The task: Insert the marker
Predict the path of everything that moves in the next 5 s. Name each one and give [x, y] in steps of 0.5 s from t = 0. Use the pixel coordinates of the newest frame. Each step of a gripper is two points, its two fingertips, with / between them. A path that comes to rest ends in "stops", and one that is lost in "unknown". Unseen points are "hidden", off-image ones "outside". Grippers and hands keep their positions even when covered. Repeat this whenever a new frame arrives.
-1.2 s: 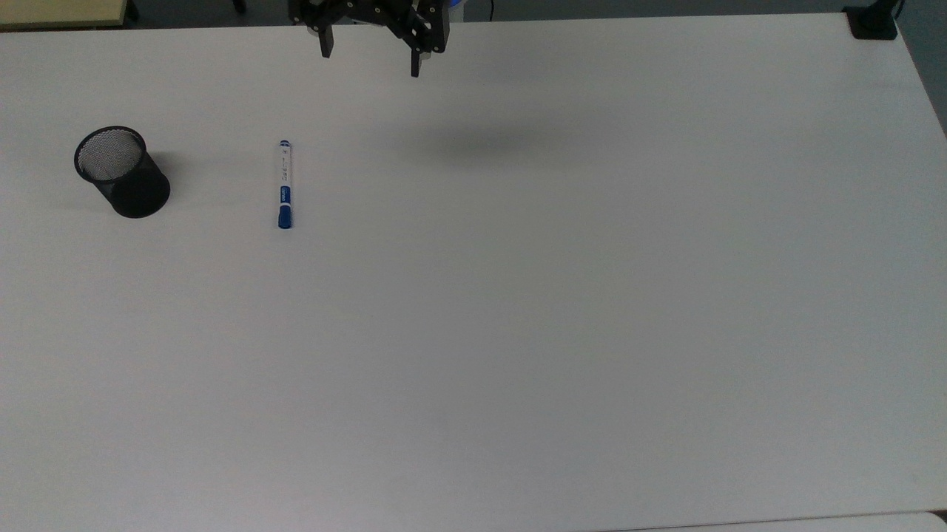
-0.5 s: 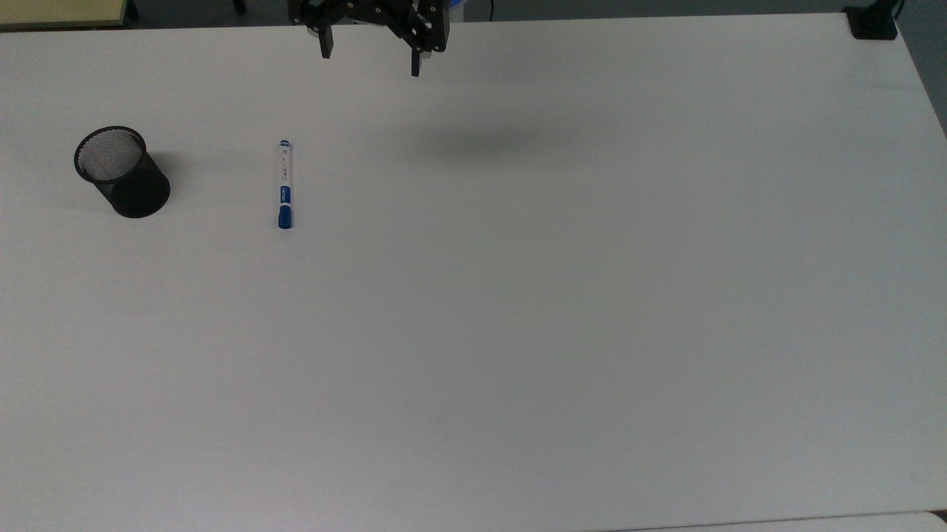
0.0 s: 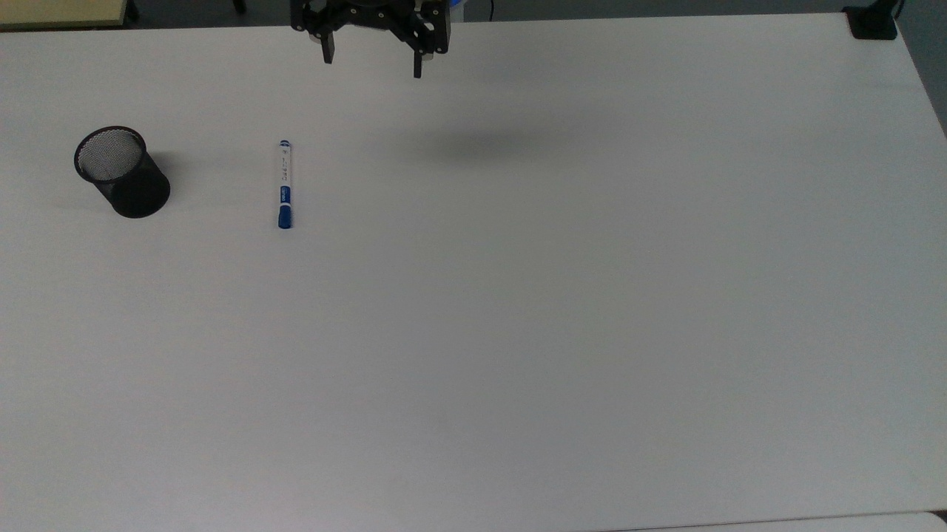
blue and white marker: [286, 185] [286, 185] [286, 185] [286, 185] [286, 185] [286, 185] [287, 185] [277, 186] [226, 175] [140, 159] [71, 153]
gripper: [333, 57]/[413, 69] [326, 78]/[403, 89] [305, 117]/[377, 123] [305, 170]/[371, 174] [294, 192]/[352, 195] [270, 219]/[321, 223] [282, 225]/[307, 227] [274, 227]/[288, 228] [214, 216]/[230, 219] [92, 184]/[109, 191] [22, 175]/[39, 182]

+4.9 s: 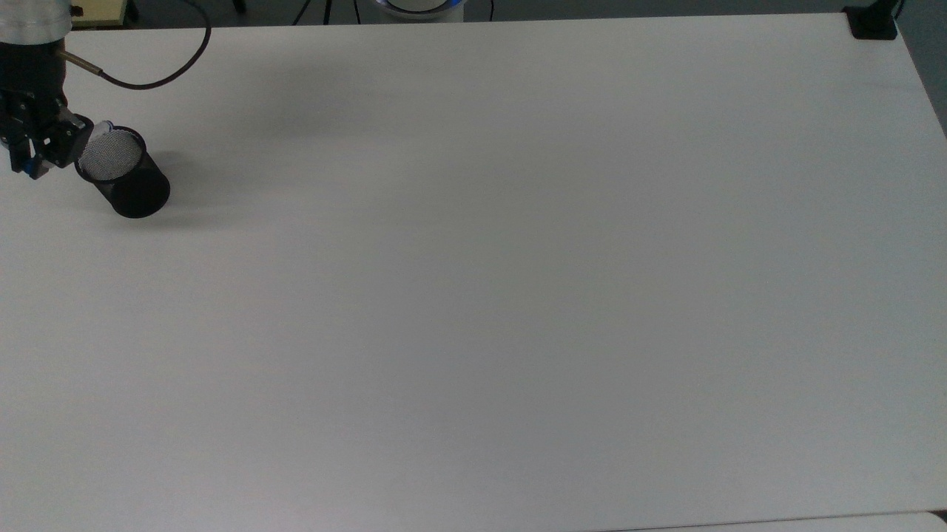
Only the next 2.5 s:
blue and white marker: [68, 148] [87, 165] [107, 170] stops
gripper: [22, 171]/[39, 179] [38, 190]/[56, 197] [39, 184]/[99, 209] [222, 202]/[297, 214] [337, 128]/[416, 133] [332, 71]/[412, 82]

